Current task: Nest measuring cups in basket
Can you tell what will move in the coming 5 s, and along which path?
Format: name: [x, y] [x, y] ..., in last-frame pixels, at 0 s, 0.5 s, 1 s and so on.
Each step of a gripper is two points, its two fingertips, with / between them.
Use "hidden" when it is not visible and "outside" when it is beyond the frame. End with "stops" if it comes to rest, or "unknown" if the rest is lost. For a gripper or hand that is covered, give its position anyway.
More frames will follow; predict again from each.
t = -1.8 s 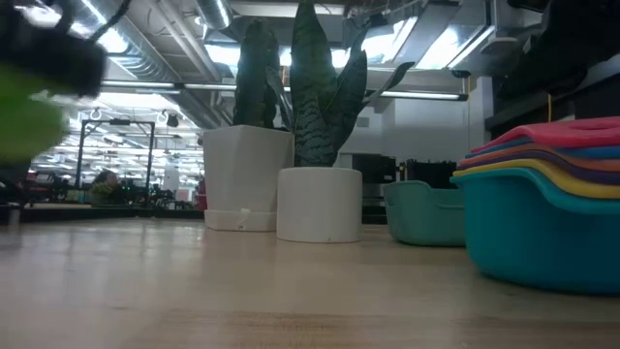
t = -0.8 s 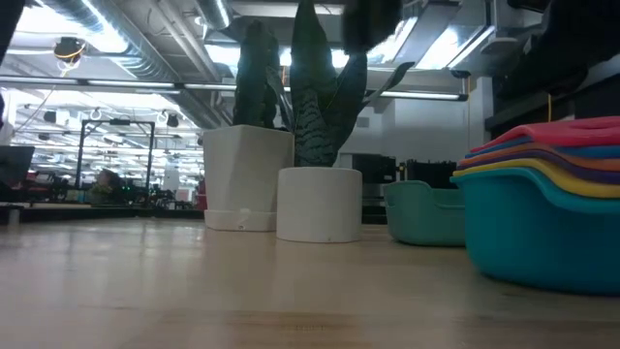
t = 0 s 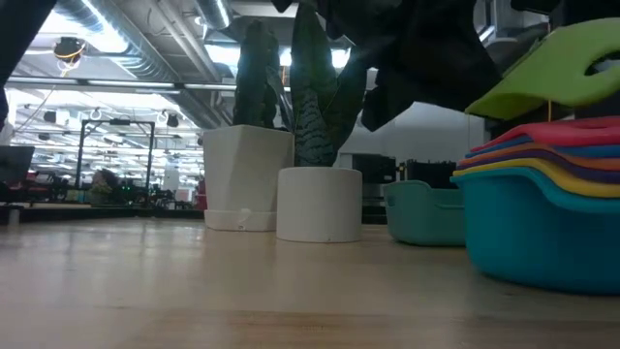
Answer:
lime green measuring cup: [552, 76] [552, 89] [544, 99] [573, 136] stops
robot's left gripper: [513, 113]/[514, 112] [513, 115]/[518, 110] [512, 116]/[518, 110] [504, 122]/[523, 107] [513, 91]/[531, 75] outside [253, 2]/outside [208, 13]/[202, 2] stops
robot's right gripper: [527, 91]/[519, 100] [526, 91]/[519, 100] [526, 91]/[519, 100] [526, 91]/[519, 100] [531, 91]/[523, 101] [537, 85]/[527, 96] [540, 81]/[531, 94] [538, 76]/[529, 89] [538, 76]/[529, 89] [516, 84]/[511, 94] [530, 64]/[511, 100]

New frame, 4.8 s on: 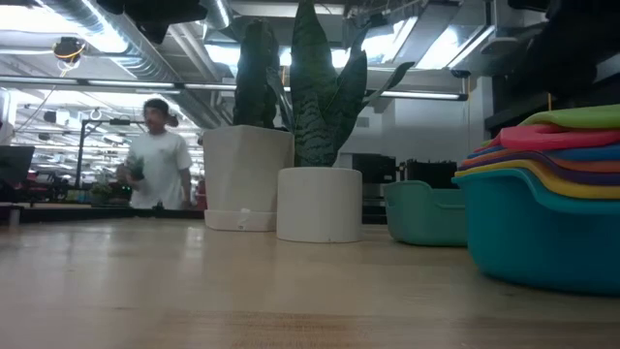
lime green measuring cup: [573, 136] [573, 136] [573, 136] [573, 136] [573, 136] [573, 136] [552, 139] [523, 142] [522, 143] [531, 148] [533, 152]
stack of colourful nested measuring cups: [568, 207] [568, 207] [568, 207] [568, 207] [568, 207] [568, 207] [536, 205] [498, 202] [489, 201] [496, 201] [500, 202]
robot's left gripper: [208, 10]/outside [208, 10]/outside [208, 10]/outside [208, 10]/outside [208, 10]/outside outside [228, 43]/[219, 21] [315, 141]/[314, 122] [445, 201]/[457, 182] [487, 174]/[504, 155] [479, 174]/[496, 158]
robot's right gripper: [522, 74]/[512, 94] [564, 45]/[525, 113] outside outside outside outside [608, 48]/outside [496, 75]/[553, 223] [487, 76]/[546, 222] [507, 64]/[573, 225] [503, 65]/[567, 223]

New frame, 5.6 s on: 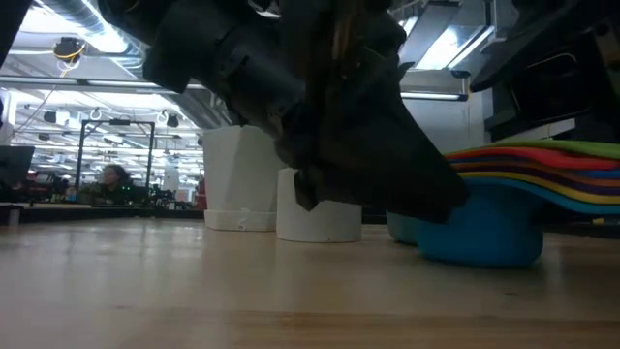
lime green measuring cup: [531, 155] [531, 157] [530, 154] [528, 138] [530, 130] [536, 131] [526, 135] [514, 131] [494, 136] [473, 143] [468, 145]
stack of colourful nested measuring cups: [498, 203] [502, 205] [495, 201] [491, 191] [494, 185] [501, 185] [497, 187] [494, 185] [487, 188] [479, 193] [476, 194]
robot's left gripper: [455, 216]/[470, 204] [448, 201]/[465, 190] [455, 197]/[473, 182] [465, 182]/[483, 166] [468, 176]/[486, 159] [514, 175]/[536, 158] [502, 195]/[525, 180] [506, 196]/[529, 182] [502, 203]/[525, 189] [456, 274]/[475, 268] [448, 269]/[466, 264]
robot's right gripper: [483, 96]/[541, 227] [476, 97]/[534, 226] [459, 95]/[513, 217] [448, 85]/[499, 205] [445, 73]/[495, 196] [451, 73]/[501, 198] [454, 81]/[505, 204] [470, 114]/[503, 190] [473, 125]/[501, 188] [475, 130]/[499, 184] [479, 135]/[501, 184]

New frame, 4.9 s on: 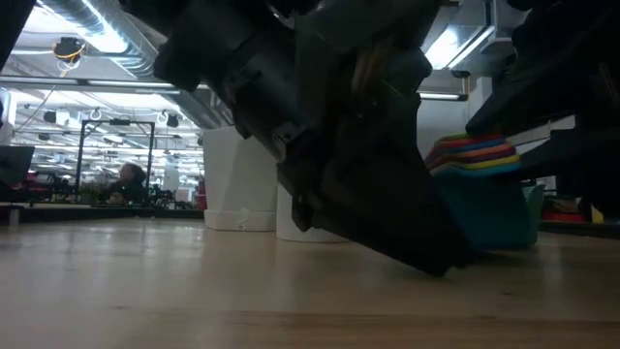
lime green measuring cup: [469, 145] [467, 145] [470, 148] [509, 139] [511, 148] [513, 149] [513, 149] [515, 149] [514, 156] [511, 165] [511, 165]
stack of colourful nested measuring cups: [477, 194] [476, 193] [478, 195] [511, 190] [511, 199] [512, 201] [512, 201] [514, 201] [517, 205] [520, 209] [520, 209]
robot's left gripper: [450, 274]/[469, 269] [442, 258]/[459, 255] [442, 256]/[459, 252] [474, 217]/[494, 209] [477, 220]/[497, 212] [454, 243]/[473, 238] stops
robot's right gripper: [479, 135]/[501, 184] [477, 135]/[496, 183] [483, 139]/[502, 187] [494, 139]/[515, 190] [506, 143]/[527, 195] [540, 149]/[563, 205] [541, 148]/[564, 205] [541, 147]/[564, 204] [542, 182]/[575, 234] [507, 143]/[543, 222] [558, 131]/[616, 268]

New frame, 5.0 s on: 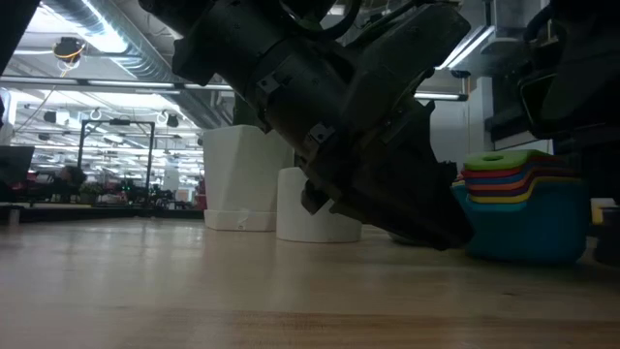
lime green measuring cup: [511, 165] [514, 164] [518, 164] [522, 164] [541, 163] [539, 158] [536, 156] [535, 154] [533, 151] [531, 150] [537, 142]
stack of colourful nested measuring cups: [520, 209] [521, 210] [522, 210] [522, 210] [523, 210] [508, 202] [503, 200] [502, 198] [501, 197] [501, 195] [508, 188]
robot's left gripper: [453, 244]/[472, 240] [454, 243]/[472, 239] [460, 237]/[479, 232] [473, 224]/[492, 218] [498, 194]/[520, 183] [503, 188]/[524, 176] [503, 188]/[524, 176] [501, 189]/[522, 178] [501, 189]/[522, 178] [502, 187]/[524, 176] [503, 185]/[525, 173]
robot's right gripper: [558, 131]/[616, 268] outside outside [530, 120]/[586, 243] [466, 125]/[515, 229] [452, 116]/[493, 215] [451, 116]/[493, 215] [454, 120]/[492, 211] [453, 115]/[491, 207] [462, 132]/[489, 197] [473, 156]/[485, 185]

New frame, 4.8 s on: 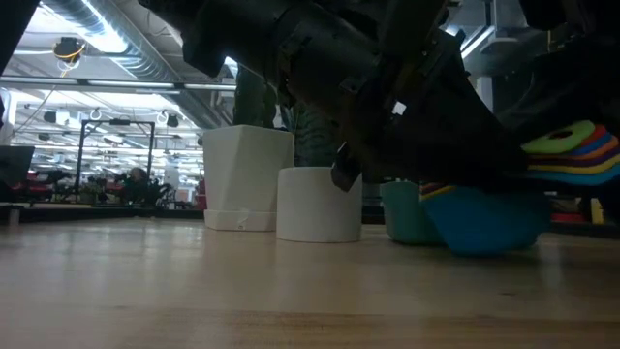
lime green measuring cup: [531, 150] [547, 129] [552, 37] [523, 111] [509, 119] [500, 132] [498, 133] [499, 137] [500, 142] [500, 145] [503, 149]
stack of colourful nested measuring cups: [504, 192] [513, 181] [523, 87] [502, 145] [492, 155] [486, 166] [486, 166] [486, 169] [488, 175] [490, 178] [492, 180]
robot's left gripper: [503, 185]/[525, 173] [517, 176]/[541, 161] [540, 12]/outside outside outside outside stops
robot's right gripper: [472, 155]/[486, 187] [495, 140]/[507, 172] [521, 32]/[529, 69] [488, 100]/[496, 125] [479, 124]/[485, 147] [473, 134]/[479, 156] [466, 128]/[472, 149] [469, 142]/[475, 163] [473, 145]/[481, 169] [472, 142]/[482, 173] [488, 147]/[499, 181]

